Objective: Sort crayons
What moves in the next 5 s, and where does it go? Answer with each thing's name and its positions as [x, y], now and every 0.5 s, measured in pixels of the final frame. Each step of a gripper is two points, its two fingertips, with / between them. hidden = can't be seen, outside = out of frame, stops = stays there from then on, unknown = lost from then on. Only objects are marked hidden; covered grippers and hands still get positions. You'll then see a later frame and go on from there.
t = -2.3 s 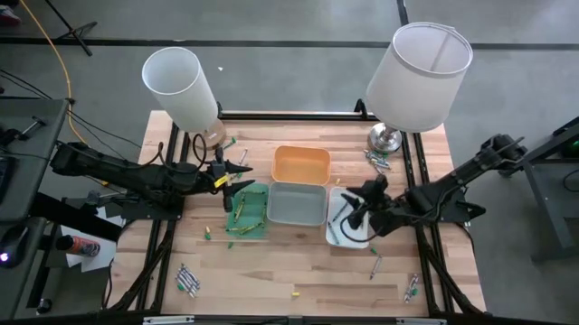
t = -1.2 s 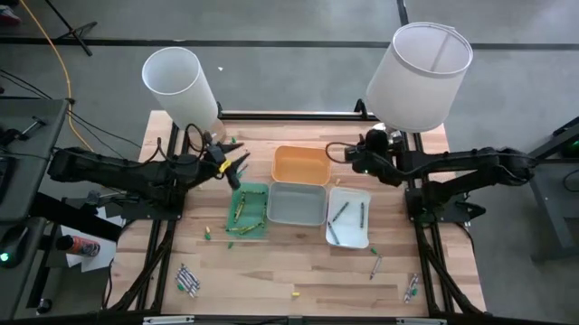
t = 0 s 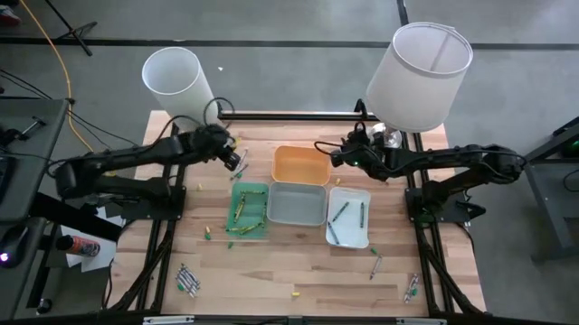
green crayon: hidden hidden hidden hidden hidden hidden [272, 160] [276, 162] [281, 166] [286, 169] [309, 188]
robot's left gripper: [227, 144]/[233, 149] [225, 146]/[231, 151] [226, 141]/[232, 146] [227, 147]/[231, 151] [232, 154]/[232, 154] [240, 149]/[240, 149] [274, 152]/[274, 152] [275, 166]/[275, 166] [273, 158]/[273, 158] [283, 161]/[283, 161] [299, 181]/[299, 181]
robot's right gripper: [342, 139]/[348, 137] [337, 146]/[342, 143] [335, 149]/[340, 146] [334, 149]/[339, 146] [330, 156]/[335, 153] [331, 156]/[335, 152] [309, 171]/[310, 165] [306, 185]/[306, 178] [304, 168]/[305, 160] [302, 178]/[302, 172] [307, 169]/[308, 162]

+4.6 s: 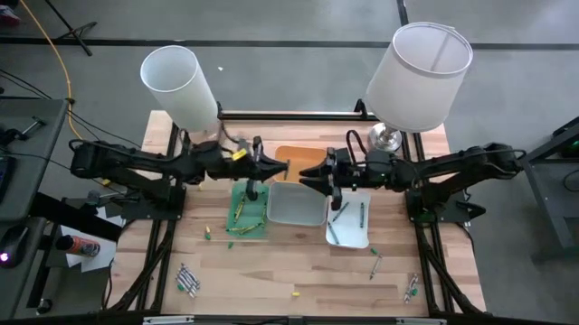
green crayon: [287, 170] [315, 193] [337, 210] [347, 215] stops
gray crayon: hidden hidden hidden hidden hidden hidden hidden [374, 164] [371, 167] [368, 171] [366, 173]
pale-wrapped crayon: hidden hidden [382, 175] [382, 175] [382, 175] [382, 175] [382, 175] [382, 175] [378, 181] [373, 190] [370, 199]
robot's left gripper: [288, 167]/[288, 167] [306, 190]/[306, 190] [347, 210]/[347, 210] [345, 202]/[344, 210] [297, 156]/[298, 165] [259, 145]/[262, 152] [247, 132]/[249, 142] stops
robot's right gripper: [300, 178]/[300, 173] [310, 162]/[311, 155] [313, 155]/[314, 147] [312, 154]/[314, 147] [335, 166]/[336, 159] [352, 173]/[357, 171] [371, 160]/[377, 162] [380, 155]/[384, 159] [379, 155]/[383, 158] [371, 162]/[375, 165] [361, 164]/[366, 164]

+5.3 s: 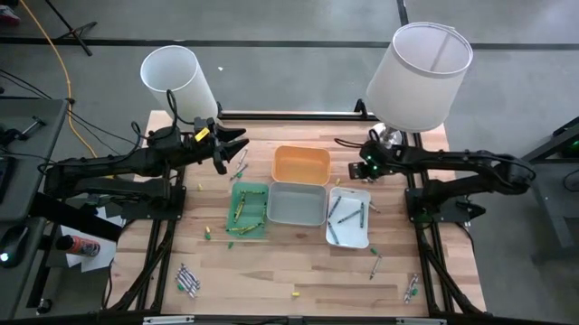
green crayon: hidden hidden hidden hidden [355, 162] [341, 171] [327, 180] hidden hidden hidden [358, 222]
robot's left gripper: [246, 131]/[249, 140] [246, 131]/[249, 139] [246, 131]/[249, 139] [246, 131]/[249, 139] [237, 122]/[239, 132] [226, 132]/[227, 143] [235, 151]/[230, 161] [239, 144]/[237, 151] [238, 139]/[237, 146] [237, 138]/[237, 145] [233, 148]/[239, 152]
robot's right gripper: [356, 173]/[361, 172] [355, 171]/[360, 170] [356, 175]/[361, 173] [360, 174]/[361, 174] [346, 160]/[346, 160] [320, 159]/[320, 159] [333, 205]/[333, 205] [343, 213]/[343, 213] [350, 212]/[352, 212] [337, 201]/[343, 197] [326, 155]/[332, 151]

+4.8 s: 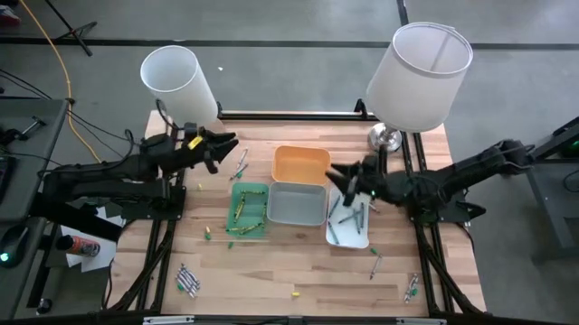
gray crayon: [242, 158] [242, 158] hidden hidden [258, 152] [280, 162] [293, 189] [297, 198] stops
robot's left gripper: [236, 135]/[239, 141] [234, 156]/[240, 160] [240, 155]/[246, 157] [238, 161]/[241, 162] [253, 156]/[253, 156] [275, 158]/[275, 158] [295, 190]/[295, 190] [288, 197]/[287, 202] [277, 165]/[279, 175] [251, 153]/[255, 161] [236, 165]/[242, 171]
robot's right gripper: [326, 172]/[331, 165] [329, 141]/[334, 140] [328, 140]/[334, 138] [328, 151]/[330, 147] [332, 138]/[337, 133] [328, 133]/[334, 128] [334, 131]/[337, 126] [330, 136]/[334, 130] [331, 133]/[336, 128] [341, 115]/[345, 113] [339, 122]/[345, 121]

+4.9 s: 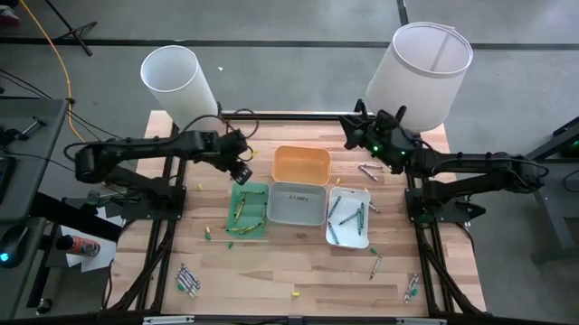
gray-wrapped crayon: [239, 172] [239, 172] [239, 172] [239, 170] hidden [281, 148] [285, 158] [290, 167] [291, 172] stops
robot's left gripper: [236, 165]/[242, 170] [235, 163]/[242, 167] [240, 168]/[247, 172] [236, 170]/[236, 171] [255, 140]/[255, 140] [287, 151]/[287, 151] [301, 160]/[301, 160] [290, 158]/[290, 164] [291, 140]/[294, 151] [280, 121]/[284, 132] [277, 136]/[276, 148]
robot's right gripper: [340, 117]/[346, 116] [344, 132]/[352, 133] [344, 130]/[352, 130] [345, 130]/[352, 130] [333, 136]/[339, 134] [325, 163]/[324, 156] [326, 147]/[327, 141] [327, 140]/[330, 134] [332, 160]/[338, 155] [366, 168]/[376, 169] [366, 178]/[376, 177]

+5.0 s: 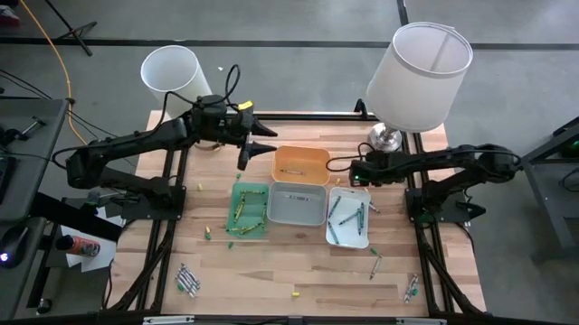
gray crayon: hidden hidden hidden hidden hidden [313, 162] hidden [296, 210] stops
robot's left gripper: [277, 136]/[276, 148] [277, 143]/[277, 151] [281, 147]/[280, 154] [277, 122]/[278, 130] [265, 132]/[267, 141] [275, 143]/[274, 152] [250, 136]/[250, 145] [244, 165]/[243, 176] [228, 211]/[224, 223] [201, 274]/[194, 288] [195, 288]/[187, 299]
robot's right gripper: [366, 178]/[376, 177] [368, 181]/[376, 176] [367, 180]/[374, 175] [369, 178]/[369, 178] [337, 161]/[337, 161] [303, 183]/[303, 183] [303, 204]/[303, 204] [303, 209]/[306, 200] [329, 185]/[335, 171] [341, 187]/[346, 174] [338, 194]/[344, 182]

